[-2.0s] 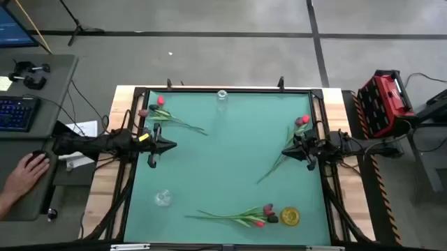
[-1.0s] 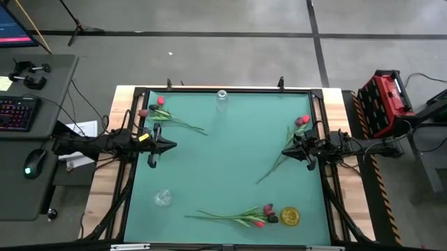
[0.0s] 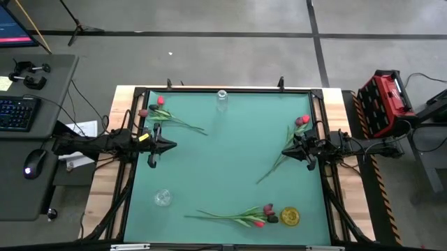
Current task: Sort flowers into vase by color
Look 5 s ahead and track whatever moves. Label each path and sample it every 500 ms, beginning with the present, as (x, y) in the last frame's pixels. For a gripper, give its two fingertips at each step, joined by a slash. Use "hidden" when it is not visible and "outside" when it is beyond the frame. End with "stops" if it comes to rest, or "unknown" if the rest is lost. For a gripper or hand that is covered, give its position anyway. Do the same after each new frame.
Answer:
dark red tulip: (285, 145) (285, 145) (285, 145) (285, 145) (285, 145) (285, 145) (285, 145) (285, 145) (283, 143) (281, 140) (281, 137)
robot's right gripper: (281, 153)/(281, 153) (281, 150)/(281, 150) (287, 114)/(287, 114) (272, 135)/(273, 135) (279, 140)/(290, 142) (279, 139)/(288, 140) (283, 141)/(291, 142) (281, 142)/(289, 144) (281, 137)/(289, 139) (278, 138)/(286, 141) (274, 133)/(281, 136)

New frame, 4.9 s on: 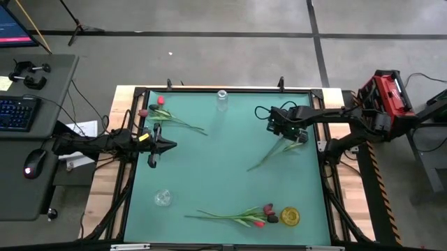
dark red tulip: (281, 137) (281, 137) (281, 137) (281, 138) (281, 138) (281, 137) (276, 131) (262, 111) (248, 92) (233, 74) (222, 59)
robot's right gripper: (277, 134)/(284, 137) (273, 134)/(280, 137) (278, 133)/(285, 136) (275, 134)/(282, 137) (276, 136)/(284, 139) (274, 136)/(282, 139) (276, 136)/(280, 138) (259, 102)/(259, 102) (253, 67)/(253, 67) (224, 58)/(224, 58) (220, 61)/(220, 61)

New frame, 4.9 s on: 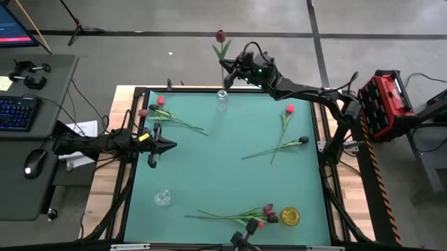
dark red tulip: (222, 59) (222, 62) (223, 68) (227, 77) (229, 83) stops
bright red tulip: (284, 130) (284, 130) (284, 130) (284, 130) (284, 130) (284, 130) (284, 130) (274, 124) (263, 116) (248, 125) (213, 157)
robot's right gripper: (220, 61)/(220, 61) (220, 66)/(220, 66) (221, 70)/(224, 67) (228, 81)/(236, 72) (252, 101)/(259, 92) (275, 127)/(287, 124) (281, 122)/(290, 124) (279, 119)/(279, 119) (265, 100)/(265, 100) (245, 126)/(245, 126) (212, 162)/(212, 162)

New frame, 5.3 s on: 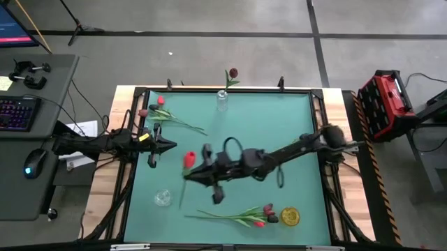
bright red tulip: (186, 174) (176, 178) (166, 182) (158, 184) (159, 179) (166, 183) stops
robot's right gripper: (182, 175)/(182, 175) (156, 183)/(156, 183) (155, 178)/(155, 178) (156, 183)/(156, 183) (157, 184)/(155, 176) (170, 183)/(167, 167) (211, 190)/(206, 178) (263, 243)/(258, 232) (252, 246)/(248, 232) (246, 232)/(244, 219) (233, 205)/(234, 193)

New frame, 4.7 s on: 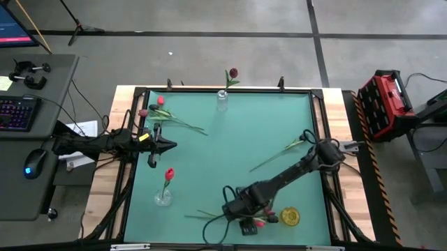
bright red tulip: (233, 220) (233, 220) (233, 220) (231, 212) (228, 204) stops
dark red tulip: (240, 214) (240, 214) (240, 214) (238, 202) (236, 190) stops
black tulip: (244, 217) (244, 217) (244, 217) (241, 201) (237, 185) (237, 180) stops
robot's left gripper: (177, 145)/(177, 145) (177, 145)/(177, 145) (177, 145)/(177, 145) (177, 145)/(177, 145) (177, 145)/(177, 145) (177, 145)/(177, 145) (177, 145)/(177, 145) (177, 145)/(177, 145) (177, 145)/(177, 145) (169, 132)/(169, 132) (188, 127)/(189, 133)
robot's right gripper: (240, 222)/(239, 210) (233, 214)/(234, 202) (251, 242)/(249, 229) (248, 223)/(246, 211) (237, 196)/(237, 185) (227, 213)/(230, 201) (231, 208)/(236, 198) (237, 214)/(241, 202) (235, 213)/(237, 201) (250, 208)/(252, 194) (261, 205)/(266, 192)

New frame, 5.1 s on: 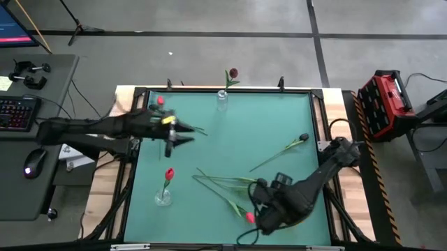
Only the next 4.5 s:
bright red tulip: (229, 202) (229, 202) (229, 202) (229, 202) (232, 193) (233, 156) (200, 128) (166, 139) (147, 149) (145, 171)
robot's left gripper: (196, 133)/(195, 140) (225, 170)/(220, 179) (231, 202)/(225, 210) (233, 199)/(228, 207) (232, 199)/(232, 200) (237, 162)/(237, 162) (205, 126)/(205, 126) (167, 140)/(167, 140) (147, 156)/(147, 156) (152, 175)/(152, 175)
robot's right gripper: (264, 206)/(270, 192) (264, 202)/(271, 190) (263, 201)/(271, 189) (263, 201)/(270, 189) (261, 199)/(269, 187) (259, 195)/(267, 183) (256, 190)/(264, 178) (254, 188)/(263, 176) (251, 183)/(260, 172) (246, 184)/(255, 173)

